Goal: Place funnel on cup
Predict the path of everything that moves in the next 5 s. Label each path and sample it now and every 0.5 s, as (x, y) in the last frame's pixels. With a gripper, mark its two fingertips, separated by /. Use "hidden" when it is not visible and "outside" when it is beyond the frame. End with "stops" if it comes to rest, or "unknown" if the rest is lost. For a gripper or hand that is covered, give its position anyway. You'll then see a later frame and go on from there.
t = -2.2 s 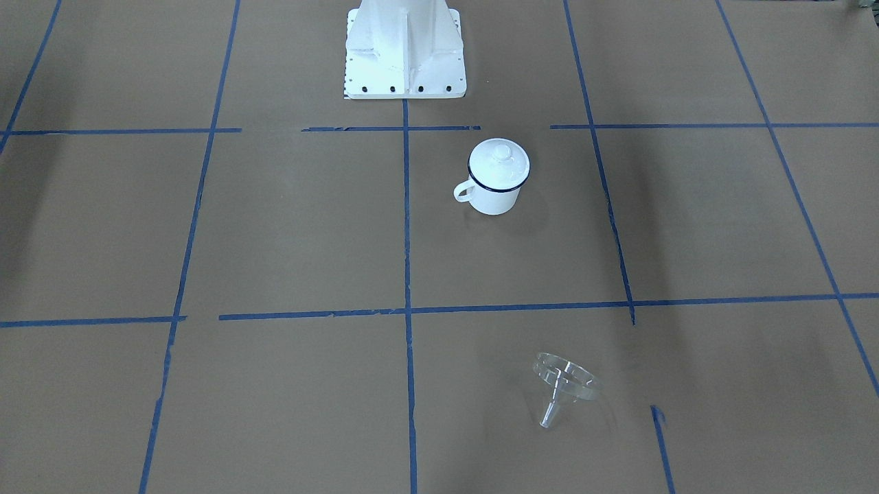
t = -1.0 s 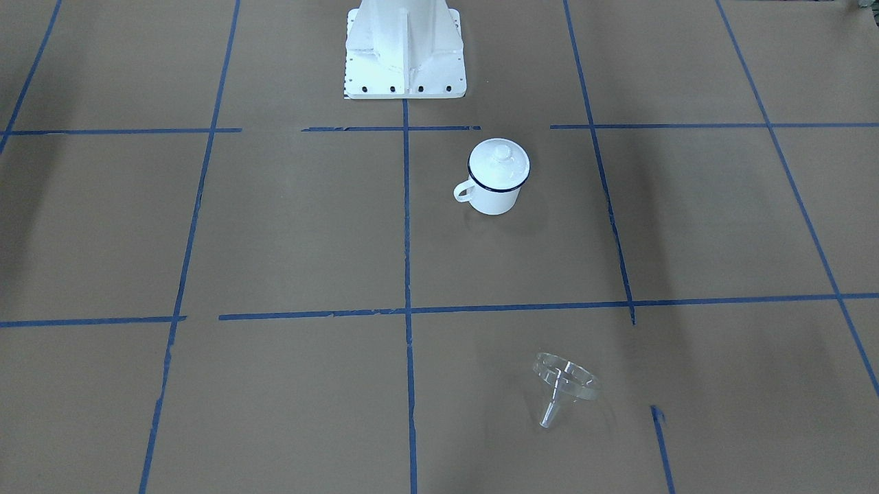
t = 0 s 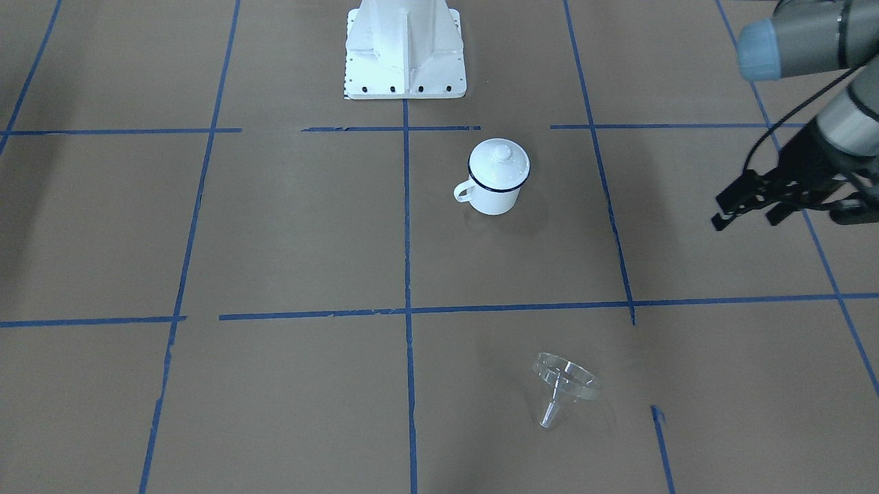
white round lid: (499, 162) (499, 162) (499, 162) (499, 162) (500, 161) (509, 155) (517, 149) (538, 150) (579, 164) (581, 175) (584, 187)
robot's left gripper: (771, 221)/(721, 225) (614, 196)/(567, 205) (546, 164)/(500, 174) (527, 155)/(486, 164) (520, 154)/(485, 162) (513, 155)/(489, 160) (510, 150)/(493, 154) (550, 132)/(531, 137) (592, 156)/(574, 161) (589, 190)/(574, 197) (599, 190)/(584, 196)

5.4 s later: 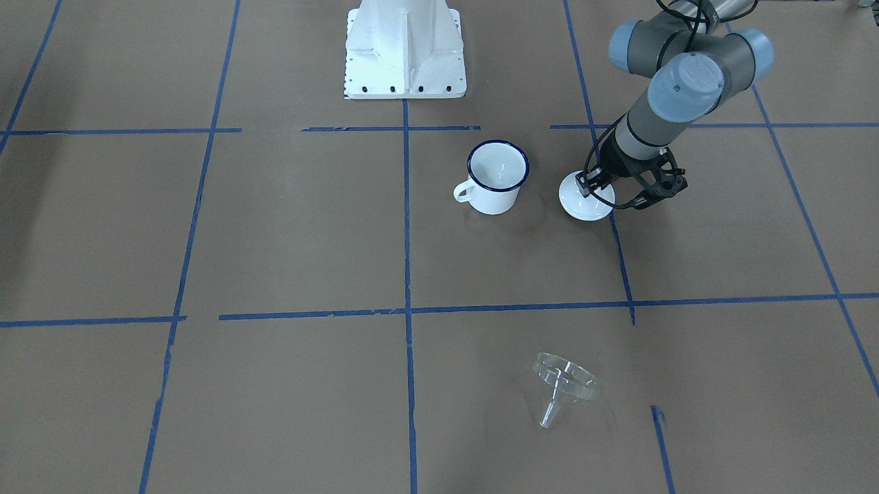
robot's left gripper: (597, 187)/(583, 194) (587, 179)/(573, 185) (597, 171)/(568, 182) (614, 183)/(575, 198) (630, 227)/(595, 248) (623, 284)/(611, 315) (607, 325)/(607, 357) (587, 339)/(588, 367) (583, 366)/(585, 393) (579, 380)/(581, 404) (576, 388)/(577, 405)

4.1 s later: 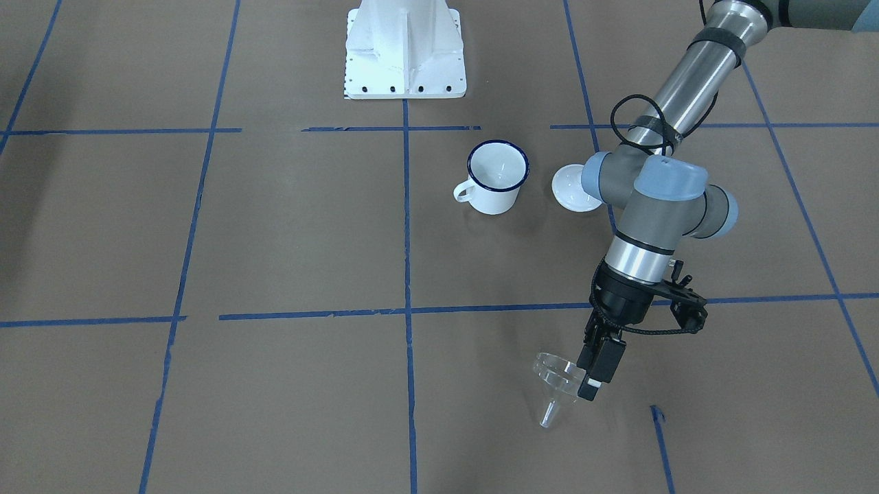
clear funnel: (563, 383) (566, 385) (569, 386) (564, 389) (556, 340) (550, 279) (542, 217) (529, 158) (512, 155) (503, 155) (501, 158)
robot's left gripper: (583, 369)/(585, 396) (579, 381)/(580, 405) (575, 391)/(576, 405) (573, 399)/(573, 400) (572, 399)/(572, 400) (552, 338)/(552, 339) (535, 229)/(534, 230) (512, 174)/(511, 176) (497, 166)/(496, 168) (489, 165)/(488, 167) (485, 173)/(484, 174)

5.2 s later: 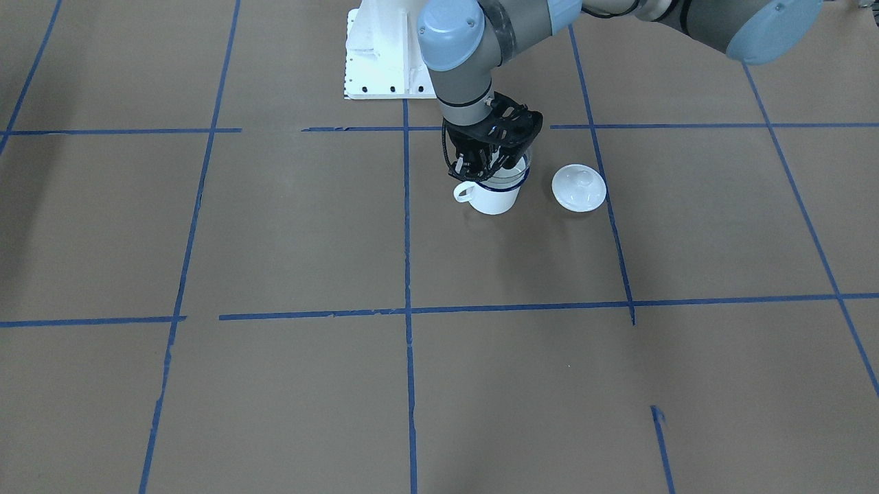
robot's left gripper: (485, 176)/(484, 177) (485, 178)/(484, 180) (489, 173)/(480, 185) (513, 155)/(476, 188) (599, 184)/(550, 205) (792, 217)/(732, 223) outside outside outside outside outside

